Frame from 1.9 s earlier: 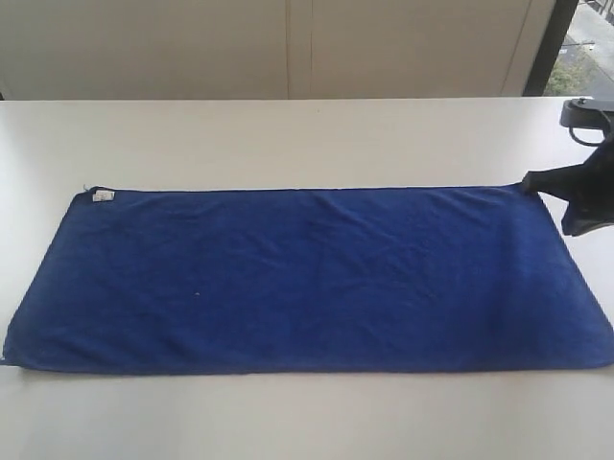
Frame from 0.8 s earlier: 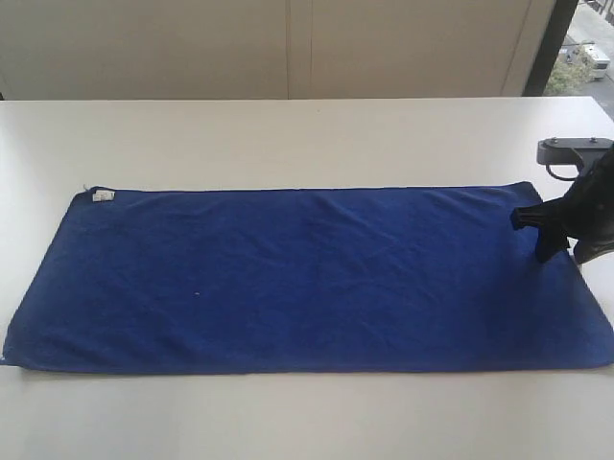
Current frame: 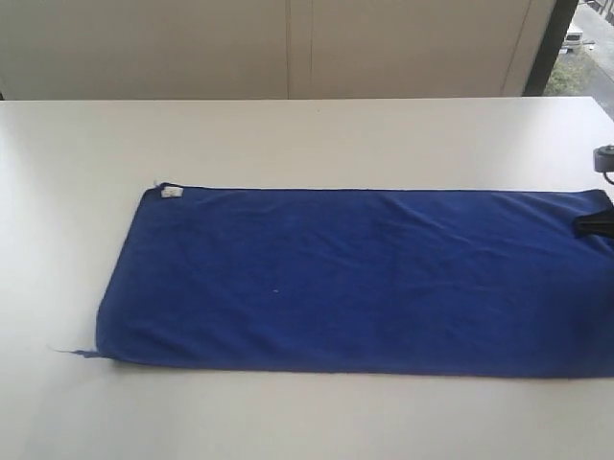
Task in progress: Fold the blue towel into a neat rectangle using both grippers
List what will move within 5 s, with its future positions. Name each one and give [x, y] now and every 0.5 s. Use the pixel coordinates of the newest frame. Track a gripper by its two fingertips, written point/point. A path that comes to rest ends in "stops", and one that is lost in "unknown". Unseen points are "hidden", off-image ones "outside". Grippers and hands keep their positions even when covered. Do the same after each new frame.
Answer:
blue towel: [379, 283] [384, 277] [381, 273] [342, 275] [303, 276] [294, 278] [293, 279] [324, 276] [356, 274] stops
robot's right gripper: outside outside [598, 122]/[600, 121] [332, 108]/[333, 108] [215, 145]/[217, 144] [152, 243]/[179, 225] [307, 173]/[308, 172] [384, 210]/[385, 210] [468, 243]/[468, 243] [390, 202]/[391, 202] [277, 296]/[277, 295]

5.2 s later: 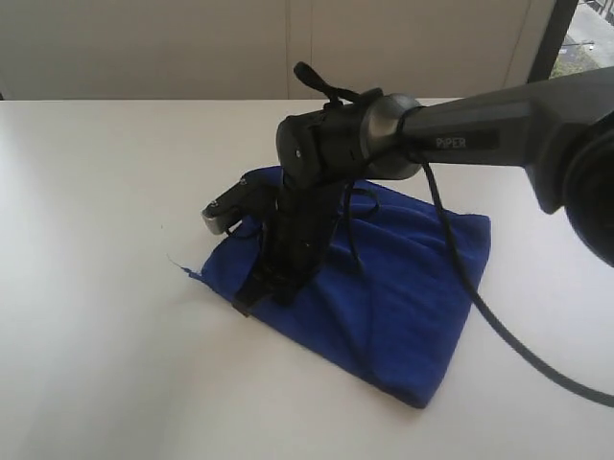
blue towel: [355, 277] [319, 268] [309, 248] [307, 240] [307, 239] [310, 238] [320, 238] [327, 239] stops
robot's left gripper: outside outside outside outside outside outside outside outside outside outside [121, 200]/[124, 198]
robot's right gripper: [274, 303]/[274, 303] [220, 265]/[221, 265] [225, 211]/[225, 211] [275, 153]/[275, 153] [365, 202]/[365, 202] [394, 223]/[394, 223] [407, 230]/[407, 230] [419, 197]/[419, 197] [400, 157]/[400, 157] [418, 140]/[418, 140] [388, 166]/[389, 166]

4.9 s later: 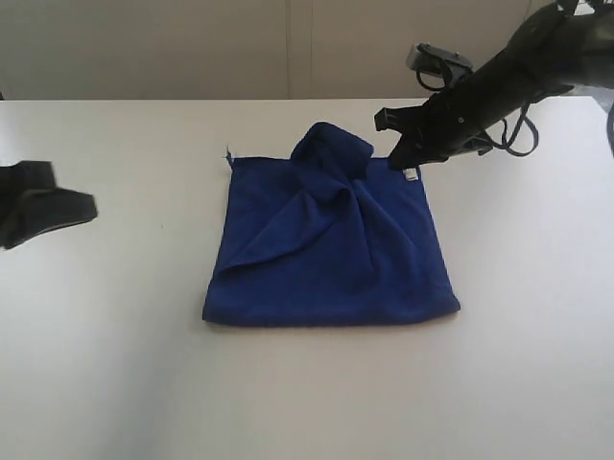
robot's left gripper: [75, 213]/[78, 212] [272, 167]/[275, 166] [336, 183]/[352, 172] [318, 203]/[348, 186] [315, 209]/[346, 186] [319, 206]/[349, 179] [312, 201]/[338, 177] [325, 181]/[349, 155] [330, 181]/[354, 155] [337, 193]/[360, 169] [343, 190]/[345, 188]
robot's right gripper: [391, 163]/[391, 163] [386, 161]/[386, 161] [391, 155]/[391, 155] [390, 162]/[390, 162] [387, 173]/[387, 173] [387, 172]/[388, 172] [374, 155]/[387, 159] [374, 155]/[387, 159] [368, 144]/[387, 151] [349, 144]/[370, 153] [362, 142]/[363, 142]

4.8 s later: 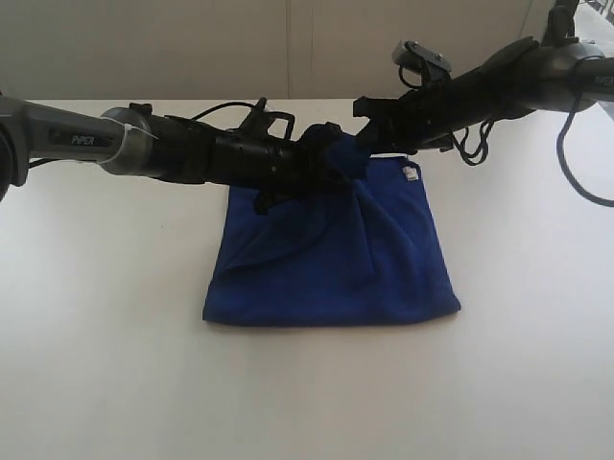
blue towel: [328, 239] [328, 238] [331, 236] [333, 217] [336, 227] [342, 266] [343, 292] [343, 282] [342, 265] [341, 248] [335, 258]
robot's left gripper: [343, 186]/[348, 181] [328, 191]/[331, 190] [248, 187]/[251, 189] [207, 137]/[210, 139] [147, 139]/[150, 142] [102, 218]/[104, 221] [115, 234]/[118, 237] [159, 169]/[163, 171] [184, 133]/[188, 135] [197, 147]/[201, 149] [193, 160]/[197, 162]
robot's right gripper: [354, 143]/[367, 147] [367, 138]/[368, 139] [406, 120]/[407, 120] [447, 108]/[448, 107] [519, 101]/[520, 100] [578, 184]/[579, 182] [570, 217]/[571, 215] [528, 160]/[529, 159] [499, 133]/[500, 132] [475, 129]/[476, 129] [446, 144]/[447, 144]

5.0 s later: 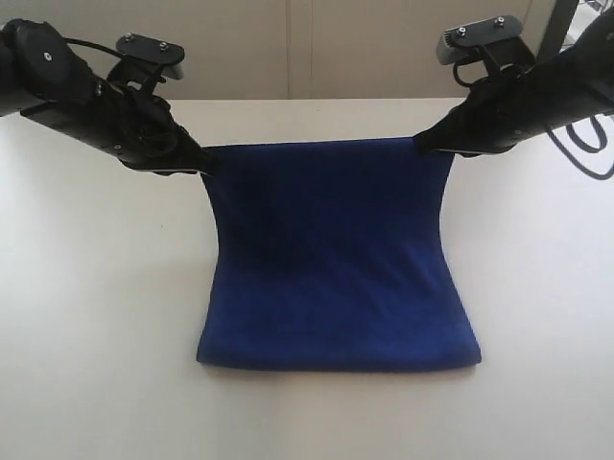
blue towel: [335, 259] [335, 257] [334, 249] [332, 247] [330, 250] [327, 247] [324, 239] [324, 242] stops
robot's left gripper: [193, 159]/[196, 160] [210, 153]/[213, 154] [217, 143]/[220, 144] [216, 143]/[219, 144] [218, 158]/[221, 159] [221, 134]/[224, 135] [215, 140]/[227, 143] [201, 135]/[233, 144] [193, 147]/[233, 165] [188, 146]/[224, 169] [181, 181]/[183, 183]
robot's right gripper: [444, 145]/[445, 145] [438, 143]/[439, 142] [432, 130]/[433, 129] [426, 137]/[427, 137] [425, 148]/[426, 148] [423, 133]/[424, 133] [423, 138]/[426, 137] [413, 136]/[446, 129] [409, 146]/[440, 139] [405, 158]/[433, 154] [422, 170]/[423, 170]

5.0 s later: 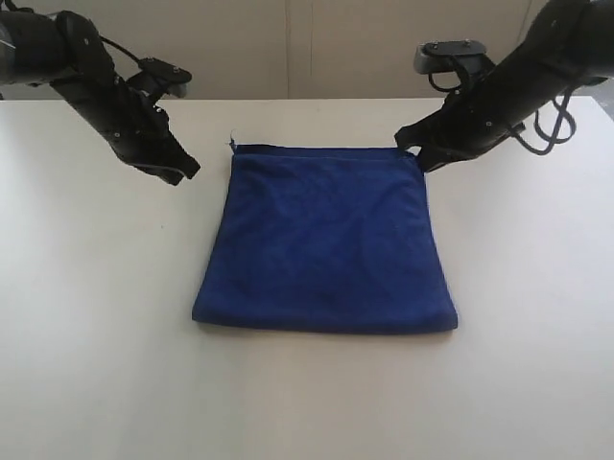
blue towel: [324, 244] [324, 244] [324, 245] [324, 250] [319, 262] [316, 270] stops
robot's left gripper: [181, 178]/[183, 179] [190, 247]/[192, 248] [218, 277]/[221, 278] [218, 301]/[220, 302] [212, 313]/[215, 314] [200, 284]/[202, 286] [160, 173]/[163, 173] [207, 183]/[214, 181] [201, 187]/[224, 179] [202, 182]/[224, 174] [203, 191]/[225, 183]
robot's right gripper: [420, 167]/[420, 167] [413, 243]/[413, 243] [411, 278]/[411, 277] [413, 295]/[414, 295] [415, 310]/[415, 310] [411, 239]/[411, 239] [412, 172]/[412, 172] [395, 166]/[403, 167] [394, 166]/[404, 167] [394, 160]/[404, 161] [394, 159]/[404, 160]

